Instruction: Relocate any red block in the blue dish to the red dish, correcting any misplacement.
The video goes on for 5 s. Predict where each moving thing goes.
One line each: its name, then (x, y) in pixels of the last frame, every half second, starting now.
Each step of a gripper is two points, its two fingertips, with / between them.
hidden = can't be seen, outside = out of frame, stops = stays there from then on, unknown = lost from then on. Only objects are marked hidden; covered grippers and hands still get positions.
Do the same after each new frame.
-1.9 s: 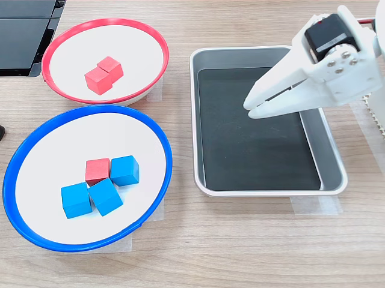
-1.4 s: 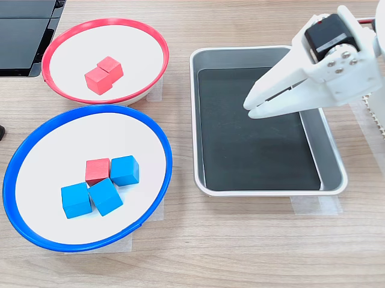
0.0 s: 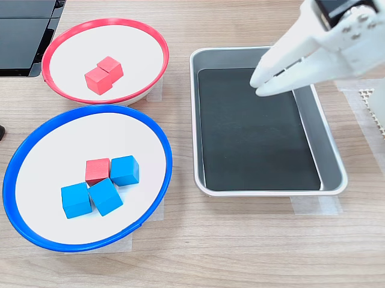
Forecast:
blue block: (125, 170) (125, 170) (125, 170) (125, 170) (125, 170) (125, 170) (125, 170) (126, 175) (127, 179) (128, 184) (127, 187)
gripper: (255, 93)/(255, 92) (166, 69)/(166, 67) (89, 110)/(89, 108) (84, 142)/(85, 130) (107, 153)/(108, 137) (115, 158)/(117, 139) (101, 157)/(105, 138) (108, 163)/(112, 144) (108, 172)/(112, 153) (109, 183)/(113, 166) (100, 186)/(104, 172)

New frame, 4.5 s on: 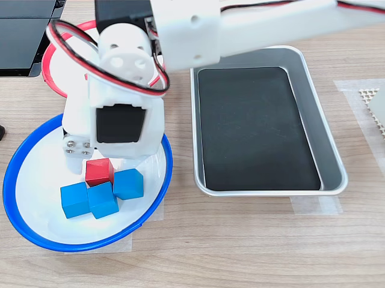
red block: (99, 172) (94, 174) (91, 170) (83, 135) (90, 57) (127, 53) (126, 63) (122, 83) (117, 87) stops
gripper: (109, 183)/(113, 166) (100, 186)/(104, 172) (95, 186)/(95, 183) (74, 158)/(75, 157) (85, 58)/(85, 57) (126, 63)/(127, 62) (124, 73)/(124, 72) (124, 94)/(124, 94) (120, 95)/(123, 88) (119, 88)/(124, 75) (87, 23)/(89, 15)

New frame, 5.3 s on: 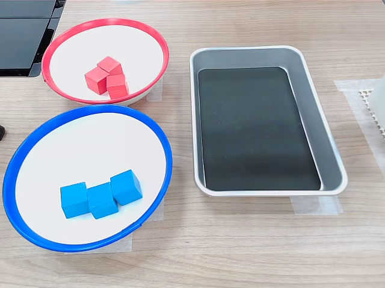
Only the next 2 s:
gripper: outside (214, 46)/(214, 46) (246, 87)/(246, 87) (250, 104)/(250, 104) (250, 110)/(250, 110)

